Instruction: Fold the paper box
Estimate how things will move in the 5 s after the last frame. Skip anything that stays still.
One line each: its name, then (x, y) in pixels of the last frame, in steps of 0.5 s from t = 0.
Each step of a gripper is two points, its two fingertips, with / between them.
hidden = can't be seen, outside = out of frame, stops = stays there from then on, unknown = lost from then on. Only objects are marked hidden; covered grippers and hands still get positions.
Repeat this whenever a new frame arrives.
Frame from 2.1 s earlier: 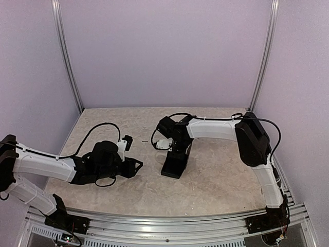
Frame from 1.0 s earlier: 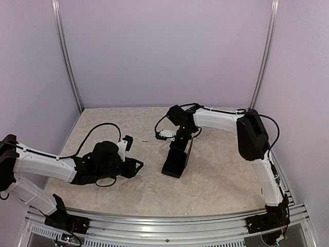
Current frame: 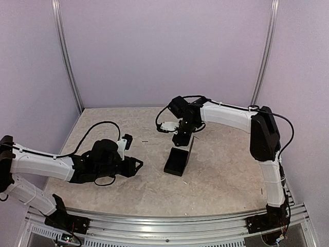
black paper box: (179, 158) (179, 158) (182, 159) (184, 159) (182, 159) (182, 159) (182, 158) (183, 156) (185, 154) (187, 155) (186, 157)
robot's left gripper: (135, 161)/(143, 163) (156, 148)/(165, 150) (162, 166)/(170, 169) (169, 181)/(176, 187) (151, 152)/(161, 158) (159, 145)/(166, 152) (167, 144)/(169, 148) (170, 145)/(170, 145) (174, 145)/(174, 145) (178, 145)/(181, 147) (171, 141)/(177, 147)
robot's right gripper: (177, 146)/(179, 140) (201, 129)/(206, 122) (209, 159)/(213, 154) (198, 145)/(202, 139) (191, 145)/(195, 136) (191, 152)/(194, 145) (188, 150)/(188, 149) (189, 150)/(189, 150) (191, 150)/(191, 150) (193, 150)/(193, 150) (194, 146)/(194, 146)

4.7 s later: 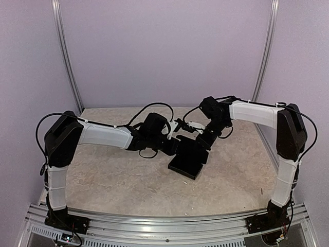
black paper box: (189, 157) (184, 157) (178, 157) (175, 156) (176, 153) (177, 151) (179, 152) (181, 153) (183, 153) (182, 151) (180, 148)
robot's left gripper: (179, 146)/(183, 149) (161, 124)/(166, 133) (145, 124)/(148, 131) (158, 139)/(159, 145) (144, 121)/(146, 127) (161, 139)/(161, 145) (164, 141)/(164, 146) (169, 144)/(169, 146) (172, 145)/(172, 146) (176, 144)/(176, 146) (176, 142)/(176, 144)
robot's right gripper: (195, 151)/(196, 150) (194, 142)/(194, 141) (189, 148)/(189, 147) (182, 147)/(182, 147) (185, 144)/(185, 144) (186, 142)/(185, 142) (186, 143)/(186, 143) (189, 144)/(189, 143) (191, 145)/(190, 145) (189, 143)/(189, 142) (189, 141)/(187, 135)

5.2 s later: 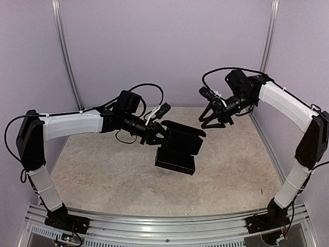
black paper box: (179, 147) (178, 138) (176, 134) (176, 134) (176, 134) (176, 133) (176, 133) (176, 134) (176, 135) (176, 133) (176, 130)
robot's left gripper: (172, 140)/(172, 141) (170, 131)/(170, 133) (169, 128)/(169, 129) (167, 126)/(168, 127) (166, 127)/(167, 127) (167, 126)/(167, 126) (168, 127)/(168, 128) (168, 127)/(168, 128) (169, 128)/(169, 128) (170, 126)/(170, 127) (171, 125)/(171, 125)
robot's right gripper: (202, 127)/(200, 120) (207, 130)/(206, 126) (196, 134)/(193, 130) (198, 136)/(193, 132) (199, 131)/(196, 128) (198, 131)/(195, 128) (197, 129)/(192, 126) (198, 131)/(193, 127) (196, 132)/(191, 129) (193, 129)/(190, 128) (190, 127)/(189, 127)

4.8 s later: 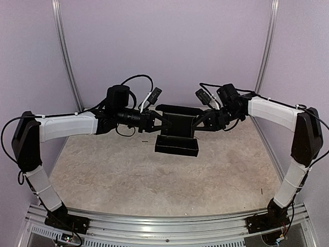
black paper box: (178, 130) (174, 130) (175, 138) (176, 148) (176, 153) (176, 153) (177, 156) (178, 156) stops
robot's left gripper: (172, 125)/(172, 126) (173, 124)/(173, 125) (160, 122)/(165, 129) (164, 115)/(168, 123) (170, 130)/(171, 136) (173, 135)/(173, 136) (173, 139)/(173, 139) (173, 137)/(173, 137) (173, 136)/(173, 137) stops
robot's right gripper: (192, 128)/(190, 128) (187, 127)/(187, 126) (188, 133)/(188, 133) (188, 144)/(188, 143) (187, 146)/(187, 146) (187, 146)/(187, 146) (205, 127)/(203, 123) (195, 130)/(194, 126) (193, 133)/(191, 129) stops

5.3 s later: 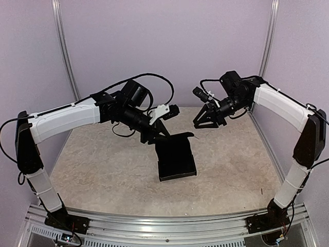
robot's right gripper: (195, 127)/(194, 123) (193, 129)/(192, 125) (192, 128)/(191, 124) (190, 132)/(189, 128) (190, 134)/(189, 130) (191, 136)/(188, 133) (188, 135)/(187, 133) (194, 127)/(193, 125) (191, 130)/(191, 126) (191, 132)/(189, 129) (192, 126)/(191, 123)

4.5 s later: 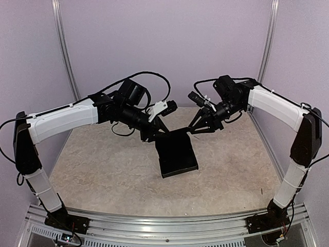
black paper box: (176, 152) (176, 152) (176, 152) (176, 152) (176, 151) (176, 152) (176, 153) (176, 154) (177, 156) (178, 157) (176, 159)
robot's right gripper: (191, 132)/(189, 129) (192, 127)/(191, 124) (192, 125)/(191, 122) (195, 124)/(194, 120) (192, 129)/(191, 125) (192, 131)/(190, 127) (190, 131)/(188, 129) (189, 132)/(187, 130) (186, 133)/(184, 131) (185, 132)/(184, 131) (180, 136)/(180, 135)

